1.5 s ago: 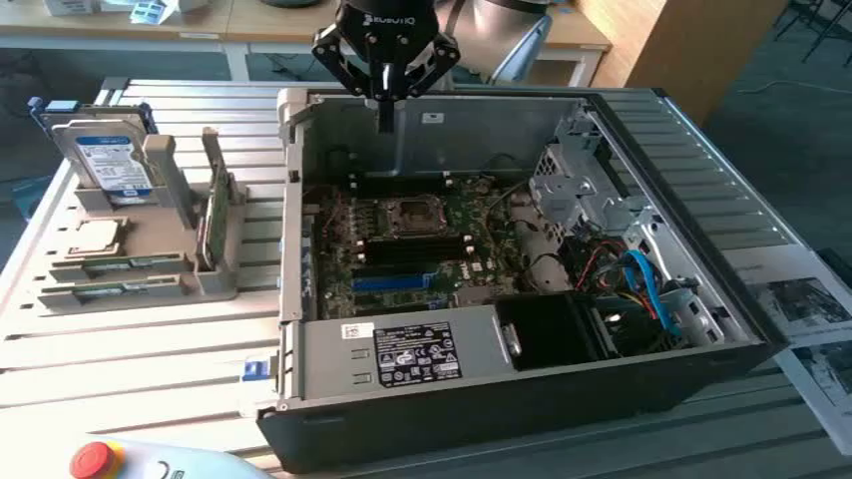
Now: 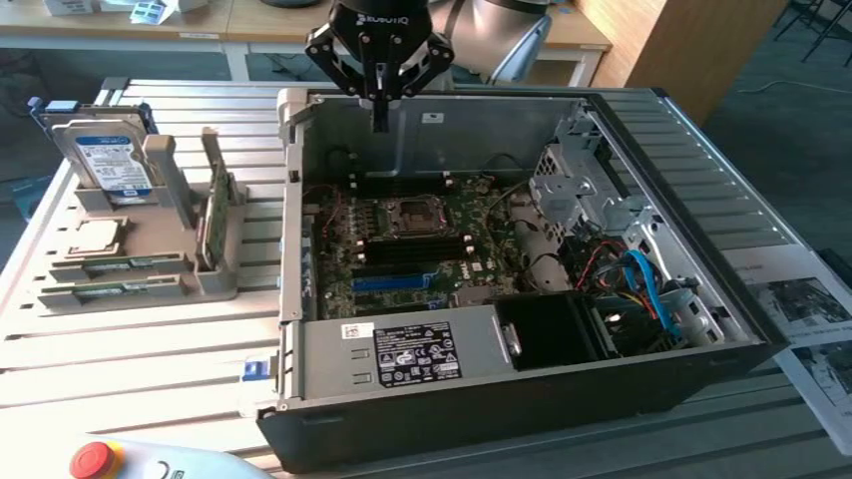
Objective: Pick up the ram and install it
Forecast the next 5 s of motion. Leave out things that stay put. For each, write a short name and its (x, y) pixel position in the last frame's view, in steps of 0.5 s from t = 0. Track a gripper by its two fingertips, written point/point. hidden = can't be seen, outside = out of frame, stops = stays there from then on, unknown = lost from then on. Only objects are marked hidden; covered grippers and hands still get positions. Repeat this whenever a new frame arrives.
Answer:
gripper: (381, 126)/(381, 126) (375, 126)/(375, 126) (365, 125)/(365, 125) (353, 125)/(353, 125) (342, 125)/(342, 125) (332, 125)/(332, 125) (324, 125)/(324, 125) (316, 125)/(315, 125) (306, 125)/(306, 125) (296, 125)/(296, 125) (285, 125)/(285, 125)

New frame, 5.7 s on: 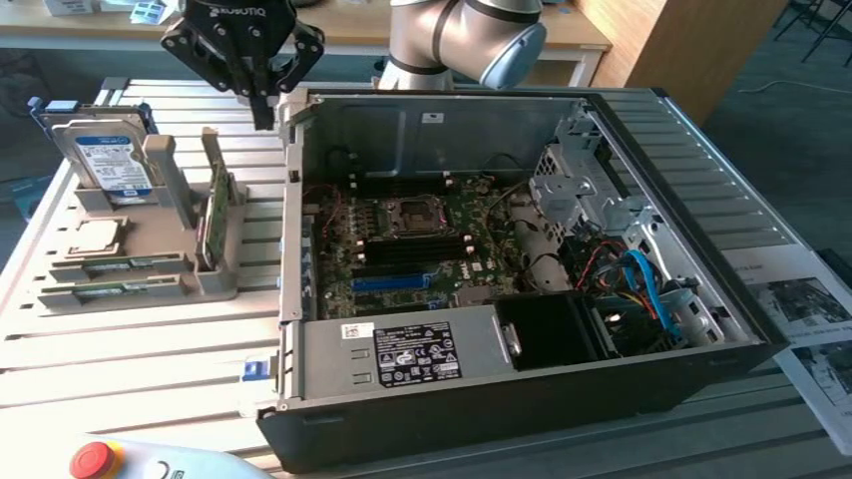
gripper: (270, 125)/(270, 125) (259, 125)/(259, 125) (247, 125)/(246, 125) (234, 124)/(233, 124) (220, 124)/(220, 124) (207, 124)/(207, 124) (194, 124)/(194, 124) (180, 123)/(180, 123) (166, 122)/(166, 122) (152, 121)/(152, 121) (137, 120)/(136, 120)

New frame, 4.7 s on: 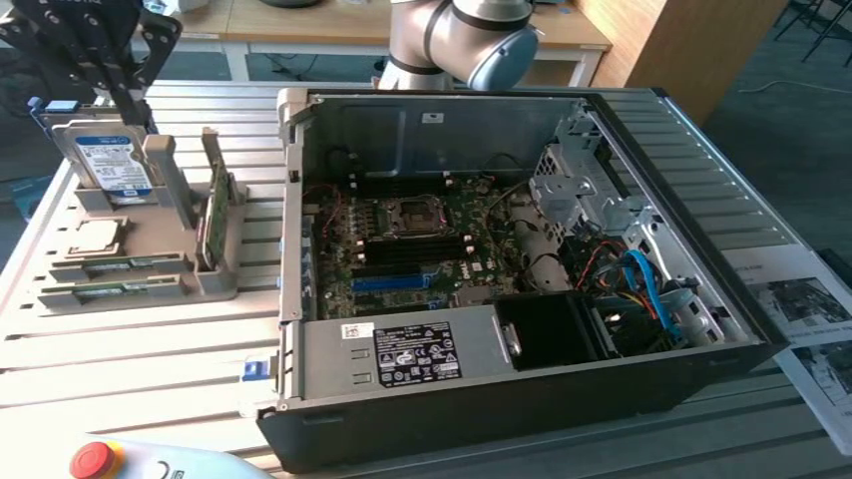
gripper: (146, 121)/(145, 121) (131, 120)/(131, 120) (116, 119)/(115, 119) (100, 119)/(100, 119) (85, 118)/(85, 118) (71, 118)/(70, 118) (66, 118)/(66, 118) (63, 118)/(63, 118) (56, 118)/(55, 118) stops

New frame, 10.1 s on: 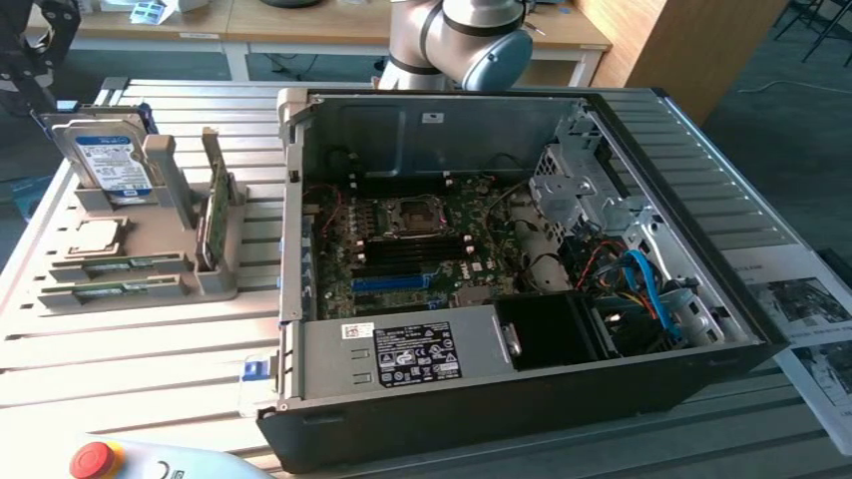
gripper: (54, 109)/(54, 109) (53, 108)/(53, 108) (52, 107)/(52, 107) (50, 106)/(50, 106) (49, 105)/(48, 105) (47, 104)/(46, 104) (44, 104)/(44, 104) stops

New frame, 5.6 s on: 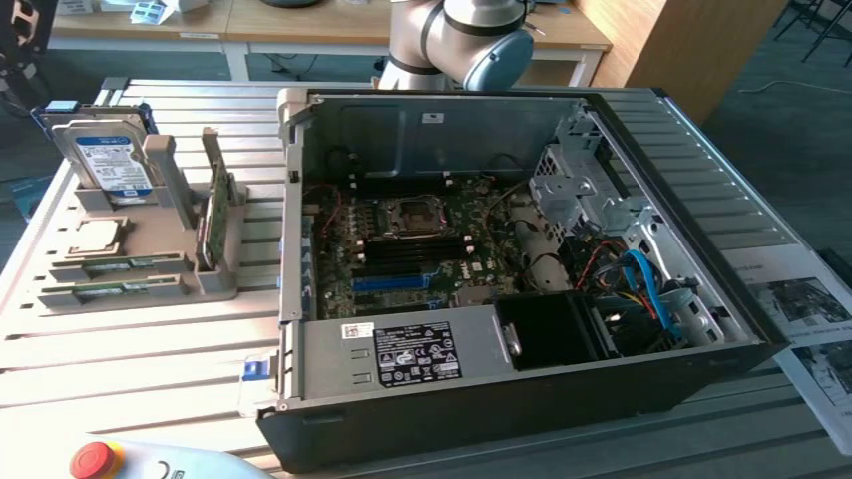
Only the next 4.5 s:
gripper: (34, 105)/(34, 105) (31, 106)/(31, 106) (28, 107)/(28, 107) (25, 108)/(25, 108) (22, 109)/(22, 109) (20, 111)/(20, 111) (17, 112)/(17, 112) (15, 114)/(15, 114) stops

